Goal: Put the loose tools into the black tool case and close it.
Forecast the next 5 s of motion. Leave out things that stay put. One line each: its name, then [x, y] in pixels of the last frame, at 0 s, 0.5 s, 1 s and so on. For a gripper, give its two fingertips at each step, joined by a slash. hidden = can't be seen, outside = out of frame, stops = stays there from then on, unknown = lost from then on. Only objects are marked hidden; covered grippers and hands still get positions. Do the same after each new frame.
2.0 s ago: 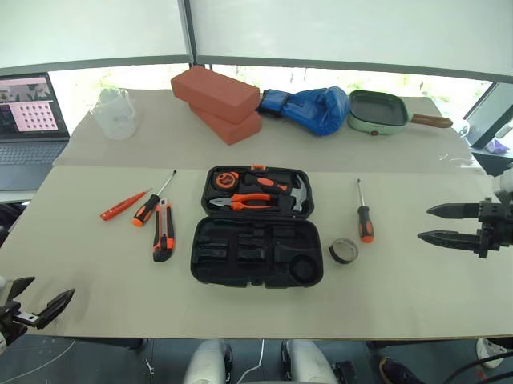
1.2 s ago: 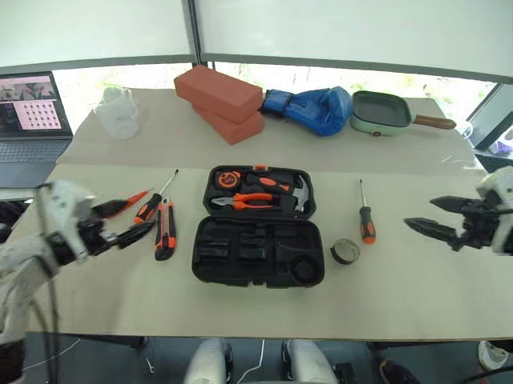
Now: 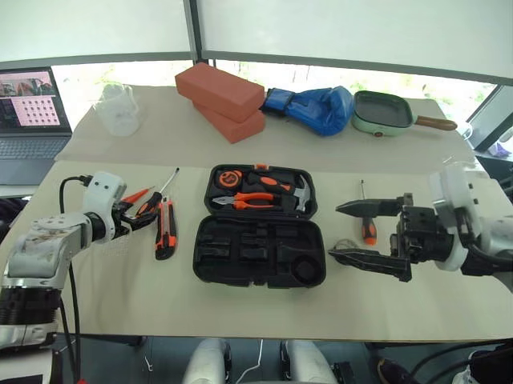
black and orange flathead screwdriver: [155, 201] [156, 200] [152, 193] [210, 165] [256, 214] [254, 222] [255, 218] [254, 218] [254, 219] [253, 220] [249, 220]
left gripper: [134, 204]/[157, 215] [134, 206]/[153, 216] [144, 205]/[148, 209] [188, 175]/[196, 186] [229, 210]/[232, 220] [228, 212]/[229, 230] [240, 207]/[239, 224] [249, 208]/[249, 213] [249, 210]/[248, 214] [250, 202]/[250, 211] [254, 197]/[255, 225]
right gripper: [335, 209]/[327, 252] [337, 215]/[330, 259] [333, 214]/[325, 260] [330, 221]/[325, 266] [330, 222]/[321, 265] [337, 216]/[323, 256] [334, 215]/[320, 254] [332, 218]/[318, 255] [339, 220]/[322, 254] [354, 221]/[334, 248] [390, 222]/[363, 236]

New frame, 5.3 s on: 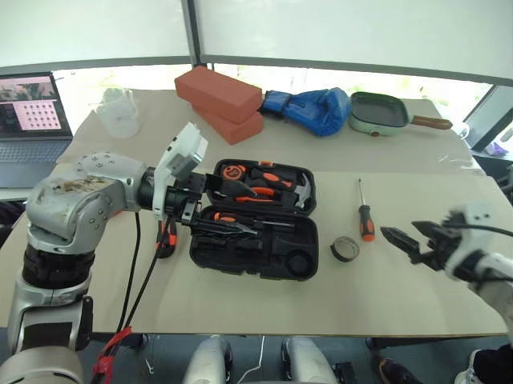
black and orange Phillips screwdriver: [365, 215] [366, 214] [360, 201] [274, 224] [271, 229] [275, 232] [275, 234] [273, 234] [274, 234] [277, 234] [278, 235]
left gripper: [256, 194]/[259, 233] [248, 196]/[252, 234] [233, 200]/[240, 237] [190, 221]/[202, 257] [181, 219]/[197, 254] [185, 214]/[201, 249] [189, 211]/[205, 245] [191, 210]/[207, 243] [182, 213]/[201, 244] [112, 239]/[141, 259] [88, 212]/[117, 231]
right gripper: [411, 222]/[381, 229] [388, 218]/[366, 221] [372, 206]/[355, 208] [287, 219]/[283, 232] [281, 222]/[279, 237] [278, 217]/[275, 243] [272, 217]/[270, 234] [266, 224]/[265, 230] [264, 214]/[264, 218] [279, 199]/[277, 224] [296, 199]/[290, 238]

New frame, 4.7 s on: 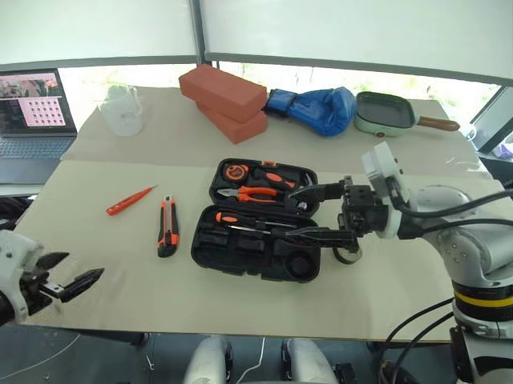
orange voltage tester pen: [130, 201] [127, 201] [131, 198] [132, 203] [207, 193] [222, 213] [237, 234] stops
left gripper: [70, 254]/[104, 269] [101, 185]/[125, 206] [129, 190]/[147, 205] [135, 198]/[141, 204] [211, 185]/[213, 196] [225, 206]/[224, 216] [240, 226]/[235, 237] [239, 225]/[231, 243] [230, 208]/[227, 223] [239, 227]/[236, 230] [221, 226]/[222, 233]
right gripper: [288, 196]/[285, 234] [302, 201]/[293, 241] [317, 207]/[305, 251] [323, 216]/[312, 261] [335, 236]/[325, 277] [336, 235]/[323, 276] [337, 234]/[322, 274] [336, 226]/[319, 266] [331, 228]/[316, 267] [329, 226]/[314, 265] [324, 222]/[309, 260]

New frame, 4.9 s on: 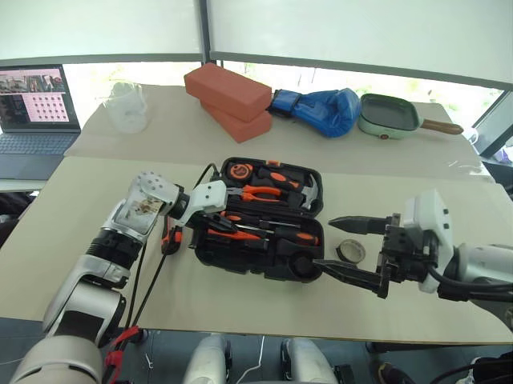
orange and black utility knife: [172, 226] [163, 229] [168, 227] [172, 226] [194, 235] [231, 250] [236, 255] stops
left gripper: [238, 230]/[235, 233] [154, 213]/[169, 234] [166, 214]/[178, 227] [179, 214]/[186, 221] [200, 222]/[203, 232] [237, 236]/[234, 257] [241, 238]/[235, 256] [235, 230]/[230, 245] [232, 230]/[231, 240] [240, 243]/[238, 250] [241, 247]/[239, 253]
right gripper: [328, 222]/[312, 261] [310, 220]/[299, 259] [306, 223]/[295, 262] [301, 227]/[292, 266] [305, 229]/[295, 269] [313, 233]/[301, 274] [315, 234]/[302, 274] [315, 233]/[300, 272] [315, 233]/[301, 271] [316, 235]/[302, 273] [317, 238]/[302, 275]

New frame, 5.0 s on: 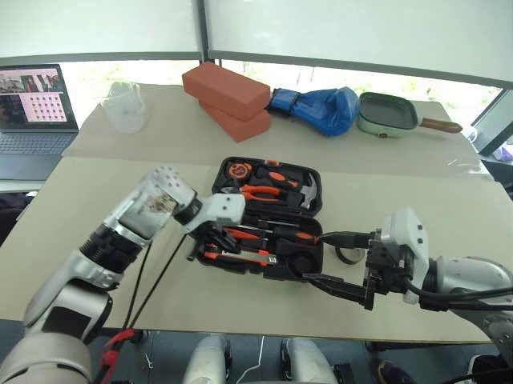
left gripper: [241, 247]/[239, 253] [224, 244]/[221, 249] [215, 243]/[212, 248] [213, 238]/[209, 245] [219, 226]/[216, 230] [227, 229]/[224, 234] [235, 233]/[231, 238] [242, 212]/[236, 232] [240, 235]/[237, 244] [239, 243]/[237, 249] [242, 243]/[239, 248]

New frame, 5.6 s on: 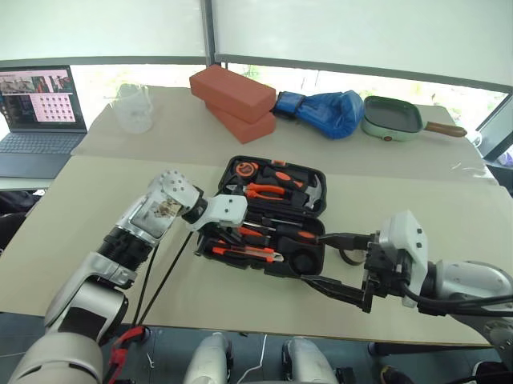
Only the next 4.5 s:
black tool case: [265, 218] [265, 218] [260, 218] [263, 218] [261, 218] [263, 218] [263, 218] [262, 219] [262, 222] [269, 237]
black and orange flathead screwdriver: [256, 218] [256, 218] [250, 218] [253, 218] [252, 218] [253, 218] [253, 218] [252, 218] [252, 222] [257, 238]
black and orange Phillips screwdriver: [285, 232] [284, 232] [279, 231] [282, 231] [281, 231] [282, 231] [282, 231] [281, 232] [281, 236] [289, 249]
orange voltage tester pen: [238, 230] [238, 230] [233, 230] [236, 230] [234, 230] [236, 230] [236, 230] [235, 231] [235, 235] [240, 255]
orange and black utility knife: [242, 252] [241, 252] [238, 251] [240, 251] [239, 251] [240, 251] [240, 251] [240, 252] [241, 258] [249, 278]
black tape roll: [354, 253] [353, 253] [349, 250] [352, 251] [341, 246] [308, 258] [303, 262] [302, 262] [304, 266] [319, 280]
left gripper: [244, 242]/[242, 246] [253, 230]/[251, 243] [234, 208]/[229, 252] [240, 207]/[236, 255] [240, 207]/[236, 254] [236, 210]/[231, 256] [235, 209]/[227, 255] [205, 196]/[213, 217] [205, 214]/[203, 220] [204, 247]/[202, 254]
right gripper: [317, 239]/[300, 277] [343, 244]/[325, 278] [398, 240]/[381, 269] [350, 244]/[337, 271] [337, 247]/[331, 253] [305, 259]/[296, 268] [298, 256]/[295, 281] [329, 216]/[323, 232] [328, 240]/[327, 244] [335, 257]/[336, 264]

